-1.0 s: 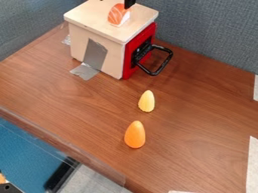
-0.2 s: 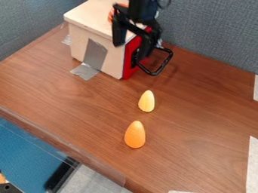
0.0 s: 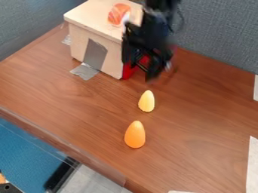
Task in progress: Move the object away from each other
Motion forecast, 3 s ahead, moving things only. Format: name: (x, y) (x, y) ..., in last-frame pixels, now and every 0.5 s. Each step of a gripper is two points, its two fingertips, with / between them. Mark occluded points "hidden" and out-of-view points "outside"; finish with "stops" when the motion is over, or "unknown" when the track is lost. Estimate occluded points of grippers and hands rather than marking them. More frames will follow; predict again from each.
orange egg-shaped toy: (135, 135) (135, 135) (135, 135) (133, 131) (122, 110) (111, 90) (93, 80)
black robot gripper: (127, 64)/(148, 80) (127, 99)/(145, 122) (118, 117)/(135, 141) (118, 118)/(135, 140) (110, 102)/(126, 119) (101, 87)/(117, 97) (83, 79)/(99, 87)

